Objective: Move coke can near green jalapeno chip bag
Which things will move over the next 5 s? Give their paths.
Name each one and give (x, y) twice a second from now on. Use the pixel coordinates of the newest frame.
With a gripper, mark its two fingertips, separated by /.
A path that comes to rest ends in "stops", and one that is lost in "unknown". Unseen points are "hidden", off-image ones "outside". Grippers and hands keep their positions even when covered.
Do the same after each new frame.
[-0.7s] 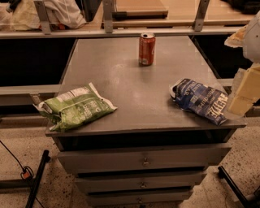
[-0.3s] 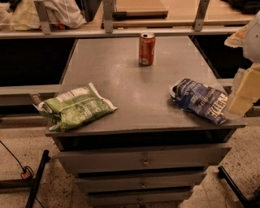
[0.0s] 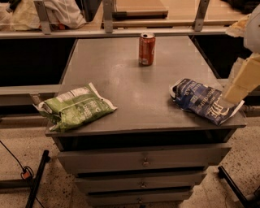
robot gripper: (224, 104)/(227, 32) (210, 79)/(225, 12) (194, 61)/(214, 4) (177, 49)/(200, 4) (171, 48)/(194, 7) (167, 48)/(189, 11) (157, 48)/(177, 15) (147, 49)/(166, 21) (141, 51)/(160, 26) (136, 53)/(155, 30) (133, 54)/(151, 32)

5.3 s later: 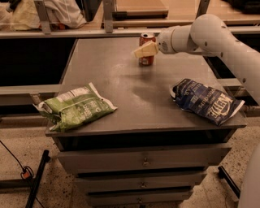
red coke can: (147, 49) (147, 49) (147, 49) (149, 47) (146, 44) (140, 44) (130, 51) (121, 59) (113, 66) (110, 69) (110, 72)
robot gripper: (133, 55)/(150, 33) (132, 54)/(148, 35) (132, 52)/(145, 38) (138, 47)/(145, 40) (135, 43)/(142, 36) (129, 44)/(136, 36) (119, 52)/(127, 41) (109, 59)/(118, 47) (100, 67)/(110, 53) (98, 71)/(108, 57) (97, 74)/(108, 59)

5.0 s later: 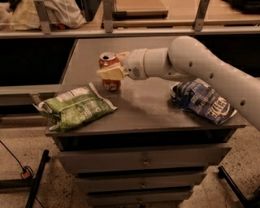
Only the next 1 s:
robot gripper: (97, 74)/(108, 59) (96, 82)/(116, 54) (100, 85)/(122, 51)

